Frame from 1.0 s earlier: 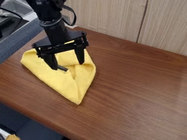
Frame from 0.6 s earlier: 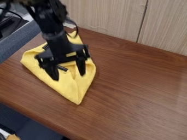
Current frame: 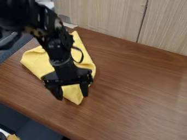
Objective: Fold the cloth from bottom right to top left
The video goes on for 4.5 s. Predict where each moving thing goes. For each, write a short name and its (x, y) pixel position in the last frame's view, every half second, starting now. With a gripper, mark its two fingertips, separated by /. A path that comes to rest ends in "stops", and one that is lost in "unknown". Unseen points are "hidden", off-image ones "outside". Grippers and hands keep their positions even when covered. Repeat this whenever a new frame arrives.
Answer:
yellow cloth: (64, 65) (64, 65) (64, 65) (62, 61) (61, 54) (62, 52) (61, 53) (59, 53) (58, 54) (56, 54)
black robot gripper: (60, 100)/(86, 96) (66, 104)/(83, 103) (72, 104)/(77, 104) (72, 72)/(77, 72) (76, 42)/(81, 42) (74, 38)/(78, 36) (70, 44)/(74, 43) (67, 47)/(72, 45) (63, 46)/(74, 42) (60, 45)/(75, 39)

